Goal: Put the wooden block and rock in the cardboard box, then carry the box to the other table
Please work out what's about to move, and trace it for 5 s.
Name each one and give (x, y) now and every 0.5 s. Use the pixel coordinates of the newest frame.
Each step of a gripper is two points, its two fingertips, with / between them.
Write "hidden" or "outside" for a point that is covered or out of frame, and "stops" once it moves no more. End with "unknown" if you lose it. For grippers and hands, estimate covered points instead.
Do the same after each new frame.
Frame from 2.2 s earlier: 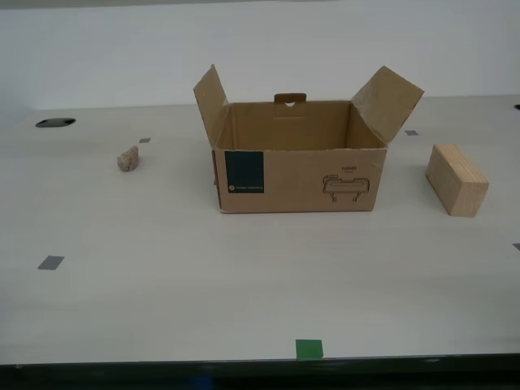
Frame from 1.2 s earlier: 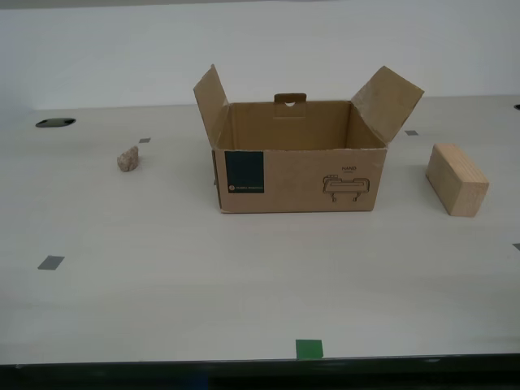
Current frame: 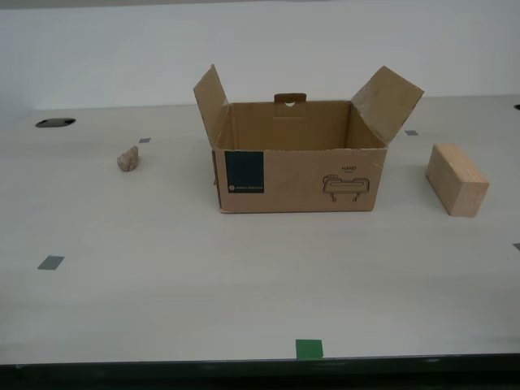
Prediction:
right gripper: outside outside outside outside (484, 61)/(518, 67) (474, 83)/(515, 89) (461, 112)/(509, 117) (450, 135)/(504, 139) (450, 133)/(504, 138) stops

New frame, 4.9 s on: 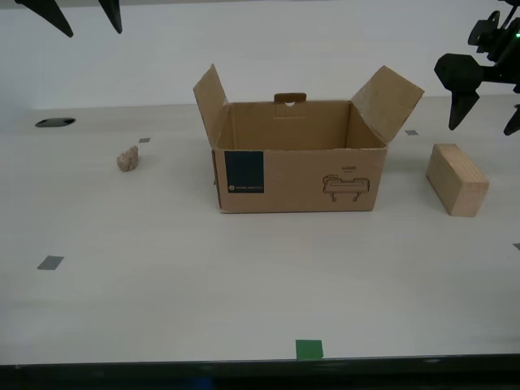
left gripper: (71, 36)/(120, 32) (88, 77)/(133, 76) (99, 120)/(141, 119) (102, 133)/(144, 132) (105, 145)/(147, 145) (108, 152)/(149, 152) (109, 152)/(151, 151) (110, 151)/(152, 150) (108, 150)/(150, 150) (106, 154)/(147, 156) (109, 164)/(150, 164)
right gripper: (451, 129)/(505, 134) (451, 130)/(505, 135) (452, 130)/(505, 135) (455, 134)/(509, 139) (457, 138)/(514, 143) (455, 137)/(511, 144) (445, 132)/(498, 142) (439, 130)/(491, 141) (435, 148)/(485, 159) (432, 164)/(482, 174) (429, 167)/(480, 177)

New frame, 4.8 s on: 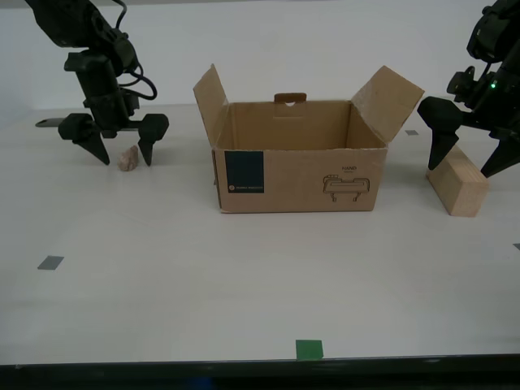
left gripper: (108, 164)/(149, 165) (110, 163)/(151, 163) (110, 163)/(151, 163) (110, 163)/(151, 163) (110, 164)/(151, 164) (109, 165)/(150, 164) (109, 165)/(150, 164) (109, 165)/(150, 164) (109, 165)/(150, 164) (113, 166)/(147, 164) (118, 163)/(138, 164)
right gripper: (431, 169)/(481, 179) (427, 165)/(477, 174) (434, 166)/(483, 172) (431, 182)/(483, 188) (431, 183)/(483, 188) (430, 184)/(483, 188) (432, 184)/(481, 188) (432, 183)/(479, 185) (434, 186)/(479, 188) (439, 187)/(477, 186) (439, 186)/(475, 184)

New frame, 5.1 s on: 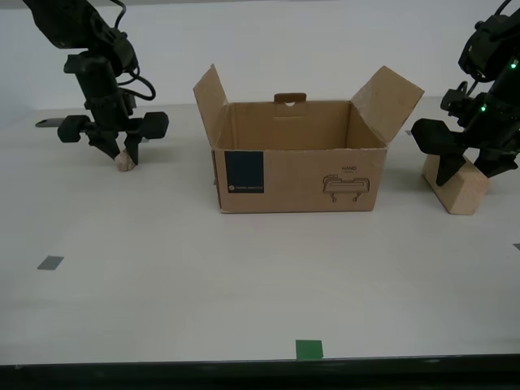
small brown rock: (125, 160) (125, 160) (121, 137) (124, 101) (142, 60) (160, 20) (204, 4) (235, 5) (249, 35) (255, 54) (258, 57)
wooden block: (456, 179) (456, 179) (457, 168) (462, 134) (470, 88) (479, 43) hidden (420, 0) (400, 3) (377, 21) (360, 46)
left gripper: (119, 162)/(136, 164) (119, 161)/(136, 164) (114, 137)/(133, 140) (117, 100)/(137, 104) (134, 60)/(157, 63) (152, 19)/(177, 22) outside (239, 7)/(261, 7) (245, 30)/(263, 32) (251, 47)/(266, 49) (254, 50)/(269, 52)
right gripper: (439, 185)/(474, 184) (439, 185)/(474, 184) (440, 174)/(476, 173) (444, 139)/(481, 138) (450, 93)/(489, 93) (456, 47)/(496, 48) outside outside (366, 1)/(392, 0) (357, 20)/(382, 17) (343, 51)/(368, 45)

